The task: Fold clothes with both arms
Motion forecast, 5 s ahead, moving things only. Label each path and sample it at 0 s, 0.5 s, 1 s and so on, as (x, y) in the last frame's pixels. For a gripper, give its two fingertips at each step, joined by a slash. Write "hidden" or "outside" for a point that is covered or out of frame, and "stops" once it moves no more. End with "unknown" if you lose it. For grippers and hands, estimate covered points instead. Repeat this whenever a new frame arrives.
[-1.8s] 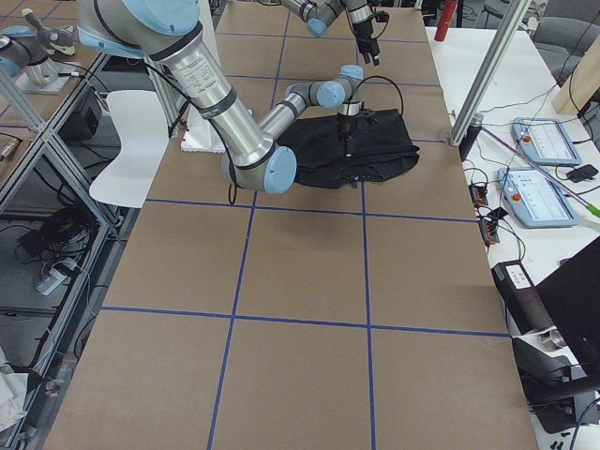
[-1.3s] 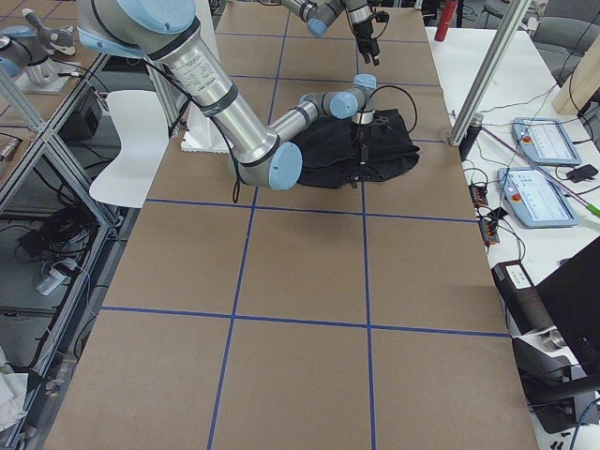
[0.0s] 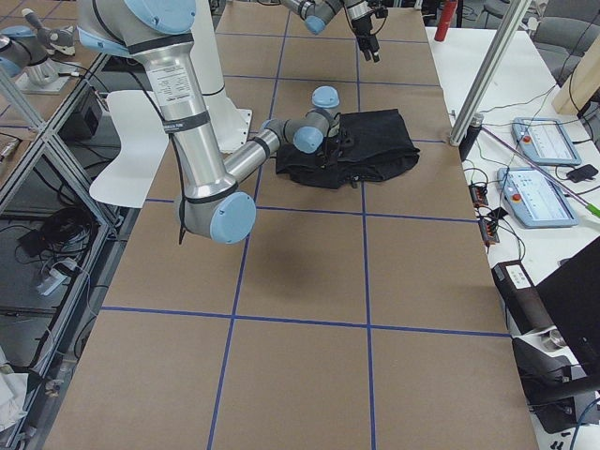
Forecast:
robot's left gripper: (368, 61)/(376, 63) (369, 59)/(376, 60) (369, 59)/(376, 60) (368, 59)/(375, 60) (368, 60)/(375, 60) (367, 59)/(374, 60) (367, 59)/(374, 60) (365, 57)/(371, 58) (363, 56)/(369, 57) (360, 54)/(366, 53) (344, 60)/(350, 59)
robot's right gripper: (340, 154)/(325, 169) (321, 161)/(304, 174) (303, 164)/(286, 176) (295, 164)/(278, 176) (298, 164)/(282, 176) (298, 166)/(283, 177) (298, 168)/(284, 178) (295, 172)/(289, 176) (294, 171)/(293, 172) (288, 166)/(288, 166) (276, 160)/(275, 160)

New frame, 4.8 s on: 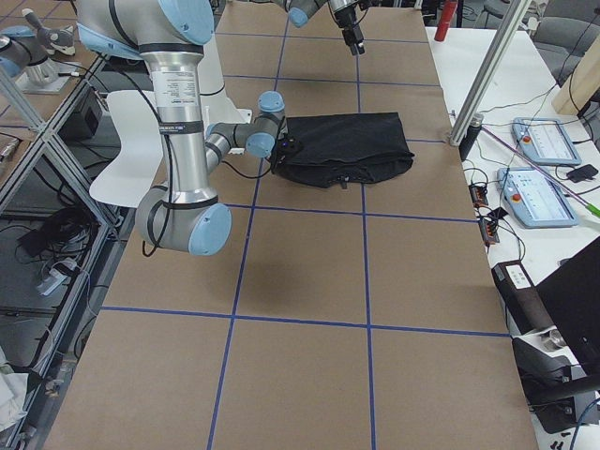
black T-shirt: (342, 149) (338, 149) (334, 150) stops
robot's left gripper: (355, 56)/(361, 55) (325, 65)/(332, 64) (293, 82)/(301, 84) (276, 95)/(284, 98) (271, 103)/(278, 107) (270, 109)/(276, 113) (265, 112)/(270, 116) (263, 114)/(269, 117) (264, 114)/(268, 118) (265, 116)/(267, 117) (266, 113)/(266, 113)
robot's right gripper: (283, 164)/(282, 164) (271, 157)/(270, 158) (266, 155)/(266, 155) (266, 153)/(265, 154) (267, 153)/(267, 154) stops

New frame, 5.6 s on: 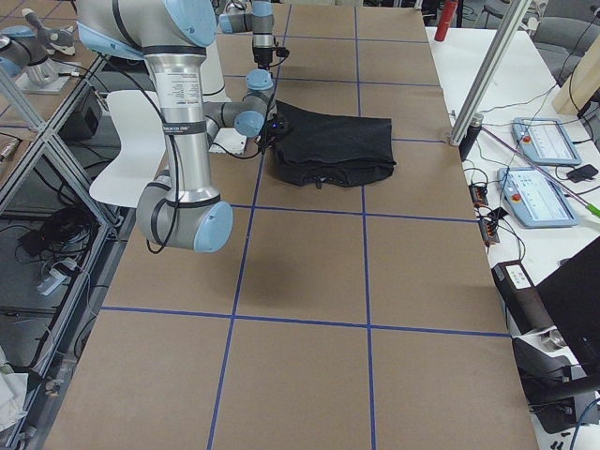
black T-shirt: (330, 147) (337, 148) (344, 148) (350, 148) (355, 148) stops
robot's left gripper: (264, 96)/(264, 96) (279, 84)/(279, 84) (327, 84)/(327, 84) (358, 87)/(358, 87) (375, 90)/(375, 90) (390, 96)/(393, 96) (392, 87)/(403, 88) (386, 69)/(390, 74) (379, 38)/(375, 46) (366, 8)/(359, 15) outside/(345, 6)
robot's right gripper: (273, 149)/(272, 149) (280, 139)/(279, 140) (310, 137)/(309, 138) (345, 143)/(344, 144) (365, 153)/(364, 154) (384, 155)/(379, 159) (396, 141)/(381, 154) (391, 157)/(382, 173) (386, 203)/(388, 224) (373, 253)/(380, 278) (351, 279)/(355, 309)

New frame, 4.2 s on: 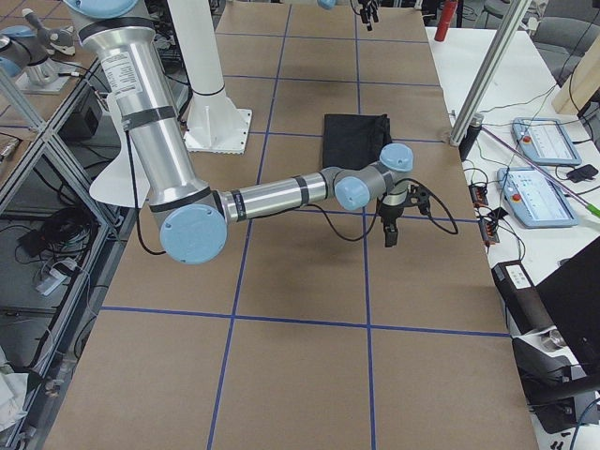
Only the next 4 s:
robot's left gripper: (375, 24)/(369, 32) (359, 3)/(352, 9) outside/(343, 6) outside/(339, 3) outside stops
robot's right gripper: (383, 223)/(387, 245) (363, 270)/(370, 297) (346, 281)/(349, 312) (335, 288)/(339, 319) (337, 290)/(341, 322) (337, 289)/(341, 320) (333, 291)/(336, 323) (334, 283)/(338, 314) (324, 277)/(328, 309)

